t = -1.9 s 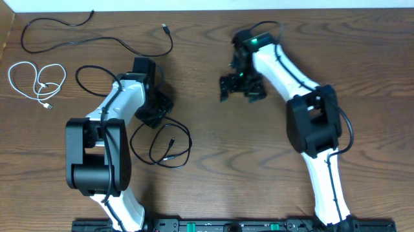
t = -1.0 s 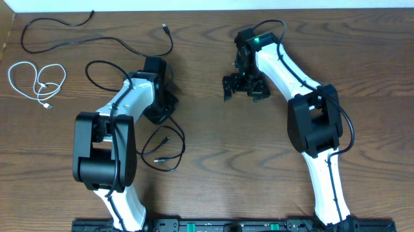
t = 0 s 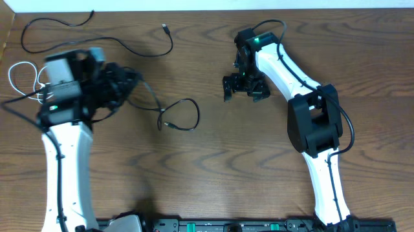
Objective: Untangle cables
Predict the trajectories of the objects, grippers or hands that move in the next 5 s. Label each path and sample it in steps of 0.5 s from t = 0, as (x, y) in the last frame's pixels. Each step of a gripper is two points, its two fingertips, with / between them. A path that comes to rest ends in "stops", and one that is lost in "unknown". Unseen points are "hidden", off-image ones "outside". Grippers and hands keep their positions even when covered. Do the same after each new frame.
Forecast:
coiled black cable: (158, 109) (107, 107) (77, 117) (87, 124) (92, 127) (93, 127) (92, 127) (85, 127) (78, 127) stops
robot's left gripper: (139, 76)/(140, 75) (62, 81)/(62, 80) (32, 116)/(31, 115) (36, 130)/(35, 129) (68, 111)/(72, 97) (112, 113)/(113, 112) (122, 128)/(123, 127) (119, 128)/(120, 127) (107, 132)/(108, 131) (114, 109)/(115, 108) (175, 109)/(203, 107)
robot's right gripper: (226, 100)/(253, 100) (226, 100)/(253, 100) (226, 100)/(253, 100) (226, 100)/(253, 100) (226, 100)/(253, 100) (226, 100)/(253, 100) (226, 100)/(253, 100) (226, 100)/(253, 100) (226, 100)/(253, 100) (226, 100)/(253, 100) (226, 106)/(253, 109)

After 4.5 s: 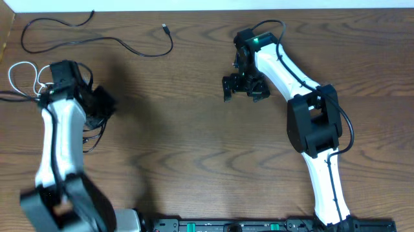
robot's left gripper: (114, 109)/(115, 108) (175, 109)/(203, 107) stops
robot's right gripper: (226, 100)/(253, 100) (226, 106)/(253, 109) (261, 93)/(295, 97) (300, 111)/(344, 110) (311, 152)/(355, 152) (312, 146)/(356, 147) (305, 127)/(345, 125) (305, 130)/(343, 124) (308, 132)/(346, 128) (308, 129)/(347, 124) (307, 127)/(346, 122)

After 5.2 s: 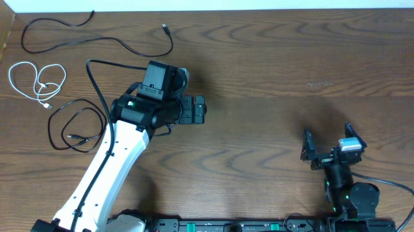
robot's left gripper: (174, 109)/(205, 109) (174, 109)/(205, 109) (174, 109)/(205, 109) (174, 109)/(205, 109) (174, 109)/(205, 109) (174, 109)/(205, 109) (168, 113)/(200, 112) (155, 135)/(185, 136) (145, 139)/(175, 141) (146, 139)/(176, 145) (138, 130)/(169, 135)

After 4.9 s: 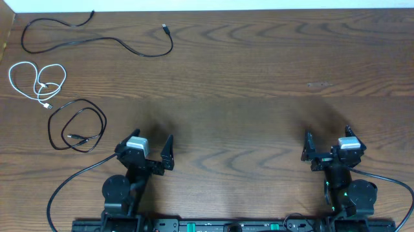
robot's left gripper: (140, 131)/(171, 136) (130, 130)/(162, 132) (126, 131)/(158, 131) stops

